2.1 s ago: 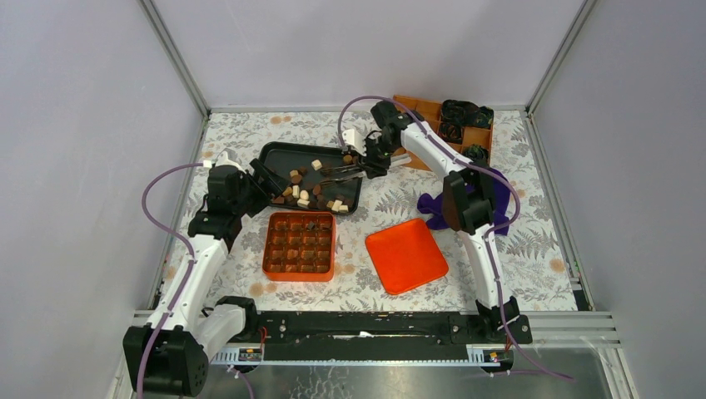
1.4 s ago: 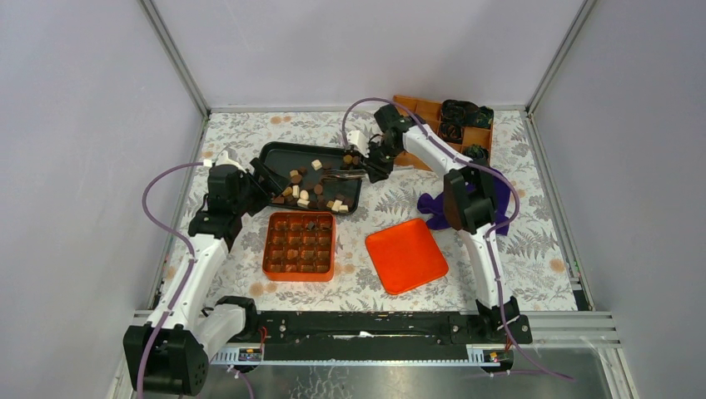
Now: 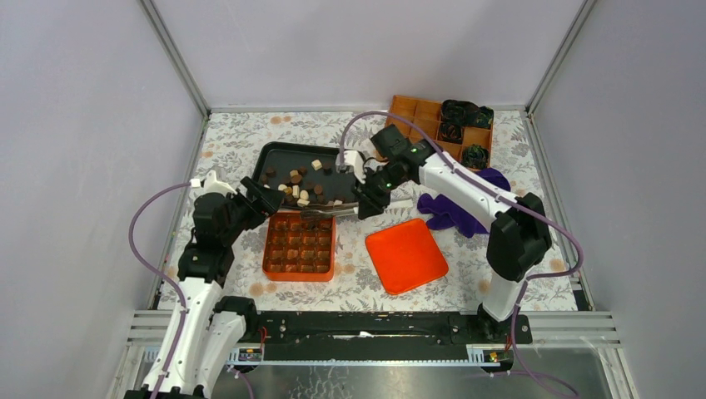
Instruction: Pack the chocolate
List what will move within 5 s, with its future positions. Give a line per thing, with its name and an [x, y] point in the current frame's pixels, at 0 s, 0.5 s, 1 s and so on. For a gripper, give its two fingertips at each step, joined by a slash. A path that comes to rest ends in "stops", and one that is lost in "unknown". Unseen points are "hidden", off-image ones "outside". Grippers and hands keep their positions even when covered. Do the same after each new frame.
metal tongs: [355, 206] [340, 212] [338, 210] [344, 201] [366, 175] [374, 167] [370, 167] [366, 166] [364, 165] [363, 166] [356, 175]
robot's left gripper: [266, 205]/[284, 192] [261, 211]/[279, 198] [261, 212]/[279, 198] [260, 207]/[278, 194] [267, 200]/[282, 187] [272, 191]/[287, 177] [275, 189]/[289, 175] [279, 188]/[292, 173] [278, 190]/[292, 177] [278, 193]/[292, 180] [273, 194]/[289, 182]
robot's right gripper: [360, 217]/[361, 209] [343, 220]/[345, 212] [341, 222]/[344, 210] [340, 220]/[342, 211] [381, 178]/[386, 170] [377, 178]/[382, 171] [370, 176]/[376, 168] [366, 176]/[372, 167] [363, 173]/[368, 166] [366, 177]/[370, 170] [361, 182]/[364, 174]

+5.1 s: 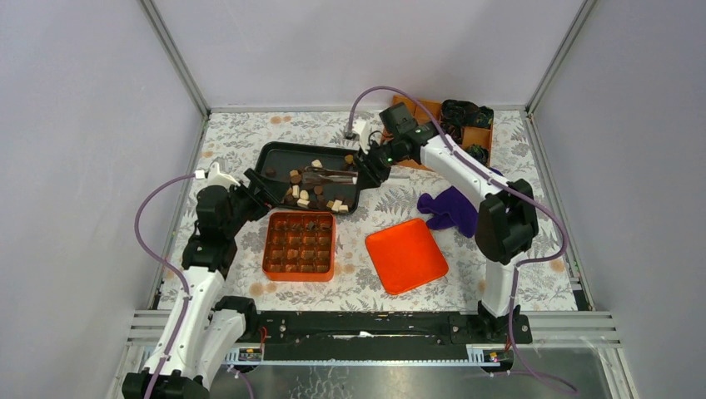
metal tongs: [353, 179] [331, 204] [340, 198] [350, 193] [350, 193] [350, 193] [353, 187] [355, 191] [351, 202] stops
orange compartment box: [299, 246] [299, 246] [299, 246] [299, 246] [303, 241] [308, 233] [318, 228] [322, 233] [324, 239] stops
robot's left gripper: [270, 196]/[288, 183] [259, 206]/[278, 193] [260, 233]/[271, 225] [266, 239]/[270, 237] [271, 236]/[275, 234] [276, 232]/[276, 232] [286, 222]/[286, 222] [290, 227]/[290, 227] [295, 232]/[295, 232] [291, 230]/[298, 229] [274, 208]/[288, 205]
robot's right gripper: [357, 188]/[360, 181] [336, 213]/[337, 204] [347, 205]/[349, 197] [355, 204]/[357, 196] [354, 203]/[356, 196] [356, 202]/[358, 195] [357, 197]/[359, 189] [361, 201]/[362, 193] [354, 214]/[356, 205] stops

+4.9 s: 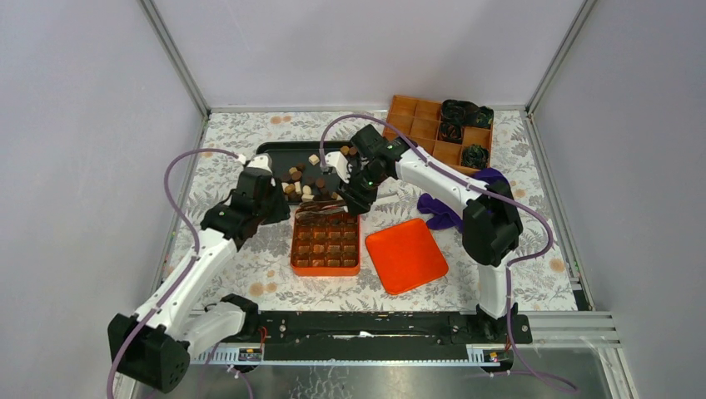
metal tongs: [345, 205] [354, 183] [361, 165] [357, 163] [353, 161] [349, 162] [349, 163] [354, 162] [365, 169] [378, 181] [392, 199]
white square chocolate: [313, 159] [313, 159] [313, 159] [313, 159] [313, 159] [313, 158] [314, 156] [318, 155] [323, 162] [332, 177] [343, 198]
robot's left gripper: [277, 210]/[288, 208] [267, 197]/[295, 187] [276, 194]/[297, 180] [276, 194]/[296, 180] [275, 195]/[296, 180] [275, 195]/[295, 180] [274, 195]/[295, 180] [272, 197]/[293, 182] [273, 205]/[295, 190] [276, 203]/[298, 189] [279, 204]/[301, 191]
robot's right gripper: [351, 215]/[353, 205] [349, 211]/[351, 201] [366, 176]/[371, 168] [361, 171]/[366, 163] [352, 171]/[358, 163] [348, 169]/[355, 161] [348, 169]/[353, 163] [354, 170]/[358, 165] [366, 180]/[370, 176] [380, 188]/[382, 182] [396, 209]/[398, 203]

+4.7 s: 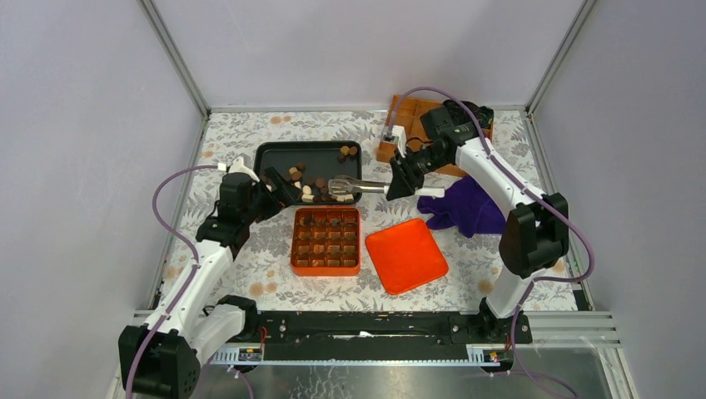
metal tongs: [385, 188] [397, 207] [395, 212] [394, 217] [387, 214] [370, 182] [372, 174] [363, 177] [357, 175] stops
white square chocolate: [336, 185] [349, 209] [349, 219] [349, 229] stops
robot's right gripper: [388, 198]/[390, 192] [400, 217]/[401, 210] [397, 224]/[397, 217] [397, 228]/[398, 219] [392, 223]/[394, 214] [377, 192]/[380, 184] [376, 185]/[379, 177] [367, 187]/[370, 178] [360, 186]/[363, 176] stops

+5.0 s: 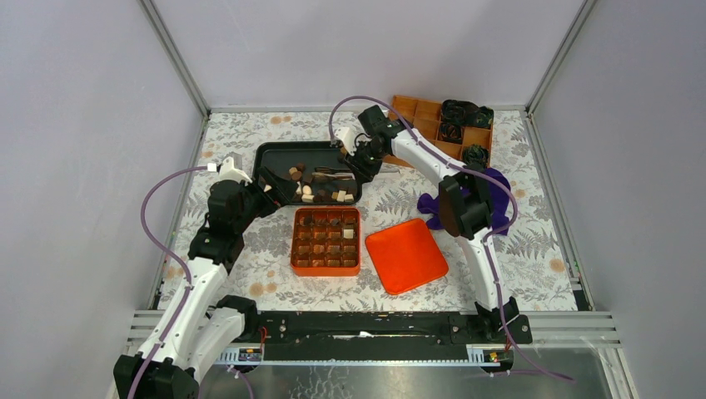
metal tongs: [354, 173] [361, 169] [376, 189] [379, 205] [378, 214] [374, 207] [367, 190] [360, 182] [353, 175] [344, 173] [345, 172]
brown round chocolate: [316, 175] [321, 170] [326, 192] [329, 211] [330, 222] [331, 230] stops
robot's right gripper: [358, 183]/[361, 176] [363, 177]/[366, 171] [379, 197]/[381, 190] [382, 227]/[383, 220] [382, 226]/[383, 218] [381, 228]/[383, 218] [370, 196]/[372, 187] [364, 186]/[367, 178] [356, 186]/[359, 177] [350, 183]/[353, 173] [348, 183]/[351, 177]

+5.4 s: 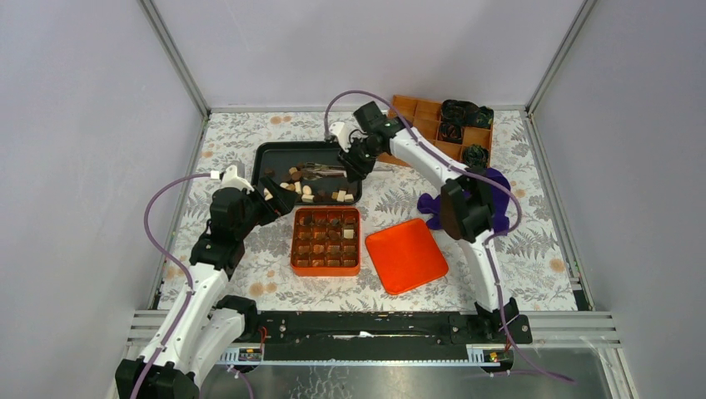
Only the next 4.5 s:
metal tongs: [346, 171] [355, 182] [360, 212] [358, 220] [357, 217] [361, 208] [363, 184] [358, 168] [348, 168] [340, 169]
robot's left gripper: [273, 203]/[296, 193] [277, 211]/[300, 203] [281, 226]/[303, 217] [282, 229]/[302, 219] [279, 229]/[300, 219] [273, 219]/[294, 210] [269, 201]/[291, 192] stops
robot's right gripper: [350, 180]/[353, 173] [367, 192]/[370, 185] [372, 223]/[373, 216] [368, 227]/[369, 219] [367, 230]/[368, 218] [364, 220]/[366, 209] [372, 187]/[376, 179] [358, 176]/[363, 168] [347, 176]/[351, 168] [339, 178]/[343, 170]

